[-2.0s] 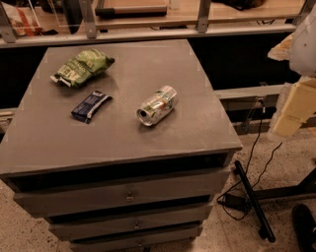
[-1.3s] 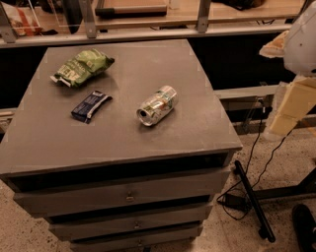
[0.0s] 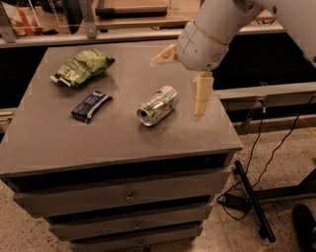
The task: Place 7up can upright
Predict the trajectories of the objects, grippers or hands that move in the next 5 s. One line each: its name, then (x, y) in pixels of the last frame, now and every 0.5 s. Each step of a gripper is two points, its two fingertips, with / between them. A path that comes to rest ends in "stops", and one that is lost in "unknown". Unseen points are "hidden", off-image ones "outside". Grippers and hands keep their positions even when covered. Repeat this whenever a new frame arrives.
silver 7up can: (157, 106) (157, 106) (157, 106) (157, 106) (157, 106) (157, 106) (157, 106) (157, 104) (157, 99) (164, 79) (172, 60)
robot gripper with yellow fingers: (151, 64)/(198, 118) (138, 75)/(189, 123) (124, 80)/(179, 124) (115, 85)/(174, 123) (117, 88)/(177, 120) (127, 89)/(182, 119) (134, 89)/(180, 117) (143, 98)/(171, 116) (146, 91)/(171, 109) (157, 71)/(172, 94) (167, 51)/(173, 78)

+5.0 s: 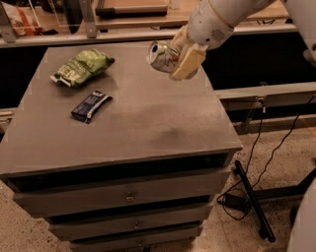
silver 7up can: (172, 60) (165, 59) (158, 59) (154, 70) (149, 79) (146, 84) (145, 87) (146, 88) (148, 91) (150, 91) (151, 91)
robot gripper with yellow fingers: (167, 51)/(173, 78) (160, 51)/(162, 77) (154, 51)/(151, 75) (150, 63)/(147, 85) (146, 72)/(142, 93) (143, 79)/(139, 98) (142, 81)/(139, 100) (143, 83)/(140, 102) (144, 85)/(141, 104) (146, 82)/(142, 107) (157, 75)/(153, 119)

